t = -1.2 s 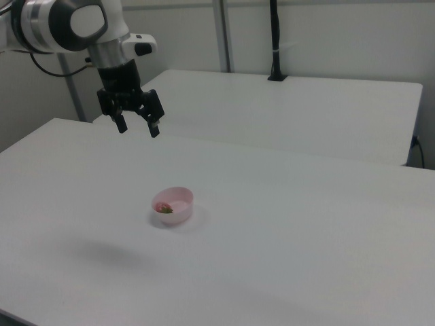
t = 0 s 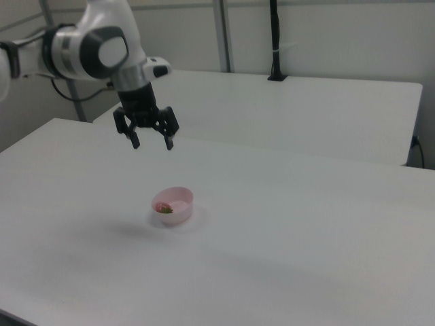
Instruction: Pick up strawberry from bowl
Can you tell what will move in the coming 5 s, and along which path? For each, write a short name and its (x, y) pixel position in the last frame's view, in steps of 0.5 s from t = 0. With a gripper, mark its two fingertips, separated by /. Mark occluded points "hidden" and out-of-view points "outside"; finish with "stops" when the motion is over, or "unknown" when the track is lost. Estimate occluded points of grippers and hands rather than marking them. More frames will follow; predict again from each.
red strawberry: (164, 209) (164, 209) (164, 209) (166, 209) (170, 209) (173, 209) (175, 207) (186, 206) (215, 209) (244, 211) (253, 219)
gripper: (171, 148)/(140, 148) (179, 180)/(149, 179) (185, 199)/(158, 197) (187, 207)/(161, 205) (185, 215)/(164, 214) (182, 216)/(167, 215) (182, 214)/(168, 213) (184, 206)/(170, 205) (191, 189)/(177, 188) (249, 204)/(234, 204) (268, 237)/(252, 237)

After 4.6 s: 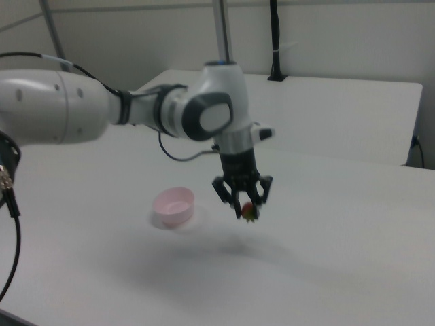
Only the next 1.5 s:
red strawberry: (249, 212) (254, 221) (259, 230) (263, 238)
gripper: (257, 216)/(241, 216) (270, 237)/(253, 237) (279, 205)/(246, 205) (196, 137)/(167, 135)

